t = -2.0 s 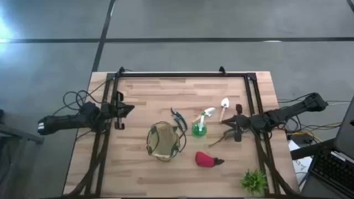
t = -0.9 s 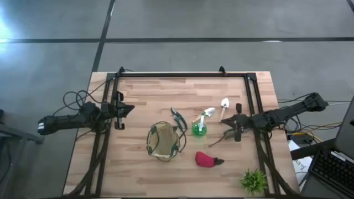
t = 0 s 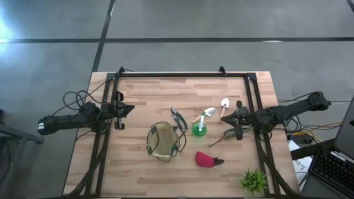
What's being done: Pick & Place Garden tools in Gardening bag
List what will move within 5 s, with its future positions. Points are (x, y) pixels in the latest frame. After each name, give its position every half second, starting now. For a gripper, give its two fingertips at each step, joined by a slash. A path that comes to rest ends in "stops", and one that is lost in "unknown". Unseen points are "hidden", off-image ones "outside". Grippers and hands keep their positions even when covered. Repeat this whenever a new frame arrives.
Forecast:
green-handled hand weeder: (228, 135) (228, 135) (228, 135) (228, 135) (228, 135) (228, 135) (230, 134) (229, 129) (219, 117) (200, 119) (182, 121)
robot's right gripper: (221, 119)/(221, 119) (234, 118)/(236, 114) (236, 128)/(238, 122) (238, 131)/(240, 124) (232, 132)/(233, 126) (230, 133)/(231, 128) (230, 131)/(230, 130) (229, 125)/(229, 124) (214, 111)/(214, 109) (187, 121)/(187, 120) (184, 118)/(183, 116)

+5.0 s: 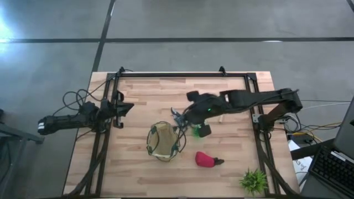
green-handled hand weeder: (182, 121) (188, 114) (182, 111) (181, 106) (181, 105) (181, 106) (179, 106) (178, 106) (178, 106) (176, 108) (166, 121)
robot's left gripper: (138, 106)/(138, 106) (141, 107)/(141, 109) (155, 104)/(154, 112) (178, 106)/(176, 115) (181, 104)/(179, 113) (172, 100)/(171, 109) (174, 100)/(173, 110) (180, 101)/(178, 110) (180, 105)/(179, 107) (180, 107)/(179, 109) (168, 122)/(167, 124)
robot's right gripper: (184, 118)/(183, 116) (184, 108)/(183, 106) (179, 104)/(179, 102) (179, 99)/(179, 97) (178, 97)/(178, 96) (179, 100)/(179, 99) (177, 99)/(178, 97) (176, 98)/(176, 97) (176, 99)/(176, 97) (178, 103)/(178, 93) (200, 98)/(203, 89)

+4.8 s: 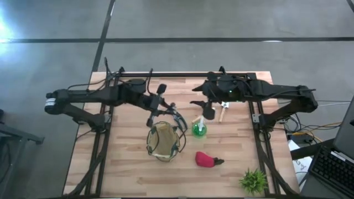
green-handled hand weeder: (171, 109) (158, 138) (160, 142) (163, 138) (165, 138) stops
robot's left gripper: (174, 112)/(174, 114) (161, 143)/(160, 145) (162, 149)/(161, 150) (164, 144)/(162, 144) (164, 146)/(162, 146) (168, 146)/(164, 147) (172, 142)/(166, 145) (170, 133)/(165, 138) (152, 113)/(151, 118) (146, 108)/(146, 113) (146, 107)/(146, 112)
robot's right gripper: (192, 102)/(193, 92) (201, 97)/(204, 89) (200, 97)/(203, 89) (200, 96)/(203, 88) (200, 96)/(203, 88) (200, 96)/(203, 88) (200, 97)/(203, 88) (200, 97)/(204, 88) (205, 104)/(208, 97) (211, 128)/(211, 121) (212, 150)/(212, 142)

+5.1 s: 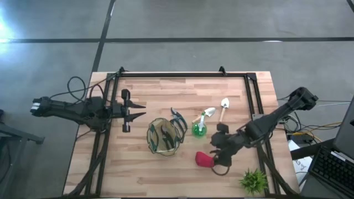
green spray bottle: (200, 127) (200, 127) (200, 127) (200, 127) (200, 127) (199, 126) (199, 126) (195, 121) (183, 124) (166, 132) (164, 131)
robot's right gripper: (211, 152)/(211, 144) (208, 161)/(208, 154) (204, 142)/(206, 135) (203, 133)/(206, 127) (200, 128)/(204, 122) (198, 127)/(202, 121) (198, 125)/(200, 122) (195, 123)/(196, 119) (184, 138)/(183, 133) (167, 135)/(166, 130) (161, 131)/(160, 127)

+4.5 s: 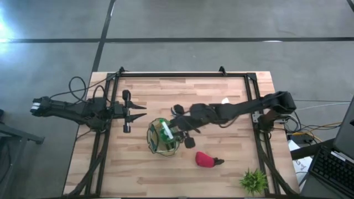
green spray bottle: (166, 132) (164, 131) (161, 129) stops
red and black gardening gloves: (208, 160) (208, 160) (208, 160) (208, 160) (208, 160) (208, 160) (208, 160) (208, 160) (207, 160) (203, 147) (199, 135)
robot's right gripper: (167, 135)/(166, 130) (161, 131)/(160, 127) (160, 128)/(159, 124) (160, 128)/(159, 124) (164, 126)/(163, 118) (179, 131)/(177, 123) (203, 157)/(203, 149) (206, 164)/(207, 157) (205, 164)/(207, 157) (209, 155)/(209, 154) (203, 136)/(203, 135)

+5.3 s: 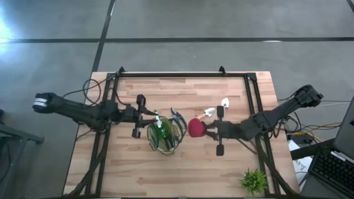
red and black gardening gloves: (197, 128) (194, 125) (192, 122) (192, 120) (192, 120) (191, 119) (189, 118) (171, 118) (165, 126) (161, 135) (165, 138)
robot's left gripper: (159, 115)/(158, 120) (173, 114)/(172, 124) (191, 117)/(189, 131) (194, 117)/(192, 130) (194, 121)/(194, 123) (193, 120)/(193, 123) (189, 119)/(189, 122) (170, 120)/(170, 122) (163, 134)/(163, 136) (162, 138)/(161, 140) (165, 141)/(165, 142)
robot's right gripper: (197, 130)/(197, 129) (194, 127)/(193, 126) (193, 125)/(193, 124) (192, 120)/(192, 119) (192, 120)/(192, 120) (193, 124)/(193, 117) (199, 126)/(198, 113) (203, 127)/(203, 117) (203, 126)/(203, 115) stops

